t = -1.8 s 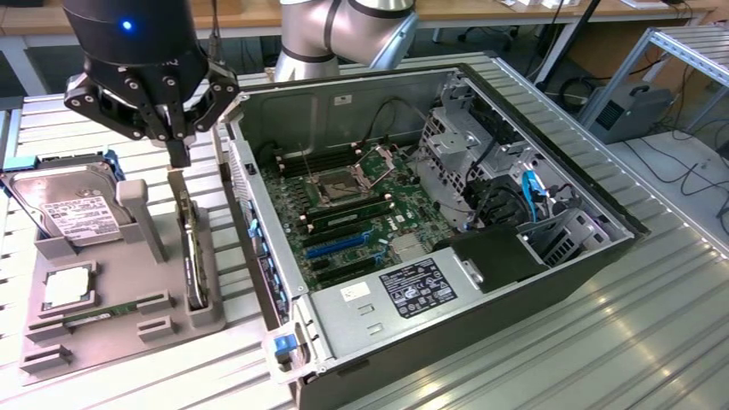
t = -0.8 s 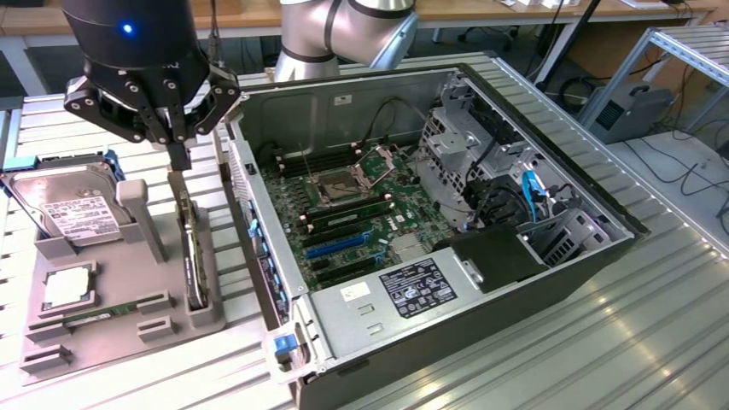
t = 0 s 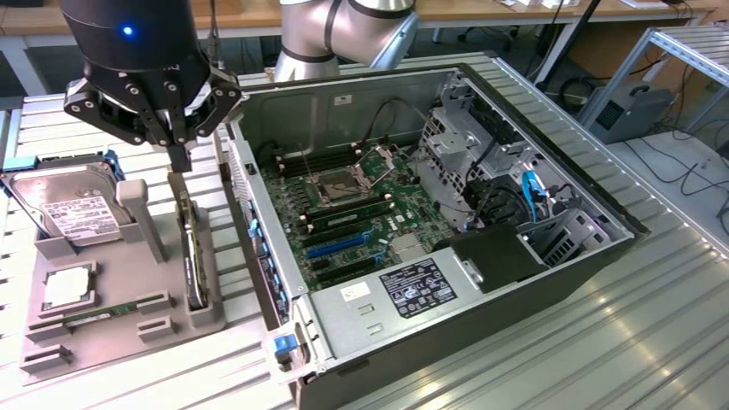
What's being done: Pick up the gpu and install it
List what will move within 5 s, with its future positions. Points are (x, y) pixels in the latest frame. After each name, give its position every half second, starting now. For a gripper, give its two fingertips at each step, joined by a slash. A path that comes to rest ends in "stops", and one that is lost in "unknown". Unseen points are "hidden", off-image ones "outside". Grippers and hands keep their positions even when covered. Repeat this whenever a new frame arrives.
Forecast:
gripper: (183, 166)/(183, 166) (184, 167)/(183, 167) (184, 169)/(184, 169) (185, 173)/(185, 174) (186, 178)/(186, 178) (187, 179)/(186, 180) (187, 180)/(186, 181) stops

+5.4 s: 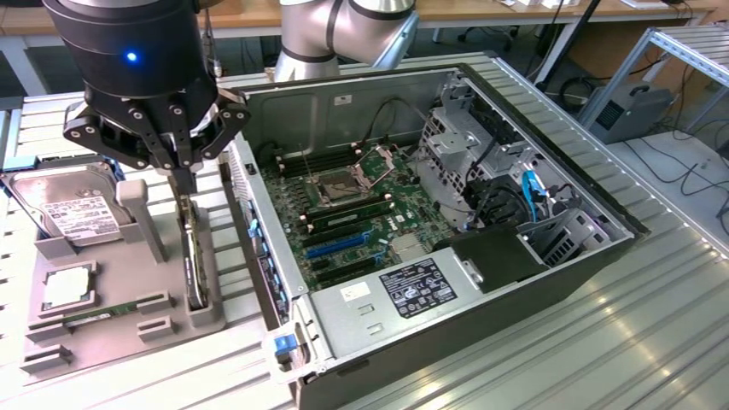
gripper: (188, 187)/(188, 187) (188, 187)/(188, 187) (188, 187)/(188, 187) (195, 186)/(181, 189) (206, 184)/(170, 190) (210, 183)/(165, 190) (209, 184)/(165, 192) stops

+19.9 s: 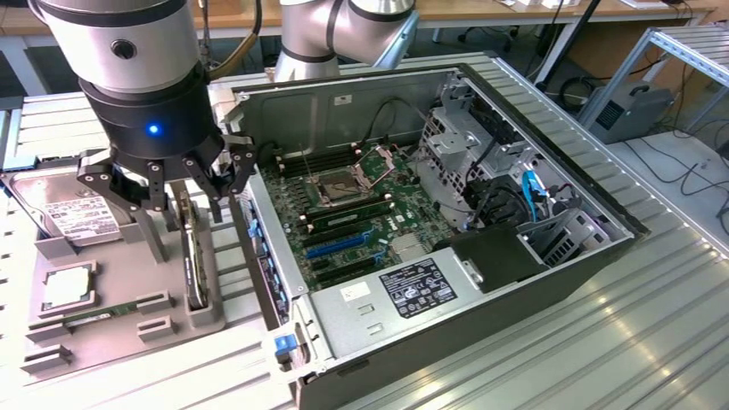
gripper: (216, 216)/(176, 224) (216, 218)/(176, 225) (216, 218)/(176, 226) (215, 219)/(176, 227) (213, 220)/(174, 228) (211, 221)/(171, 228) (209, 220)/(168, 228) (202, 223)/(161, 231) (201, 227)/(161, 235) (202, 233)/(163, 241) (203, 234)/(164, 241)

